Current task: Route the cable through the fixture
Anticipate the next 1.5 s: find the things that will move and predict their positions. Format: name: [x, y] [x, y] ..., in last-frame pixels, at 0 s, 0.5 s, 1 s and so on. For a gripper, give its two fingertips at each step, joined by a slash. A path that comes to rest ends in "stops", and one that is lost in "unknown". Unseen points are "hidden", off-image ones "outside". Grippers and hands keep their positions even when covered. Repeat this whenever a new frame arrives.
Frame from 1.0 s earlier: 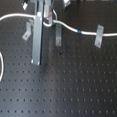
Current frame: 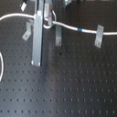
white cable with tape markers: [52, 22] [53, 25] [53, 25] [51, 26]
robot gripper: [50, 25]/[50, 21] [51, 29]/[51, 25] [51, 29]/[51, 25] [50, 29]/[50, 25]

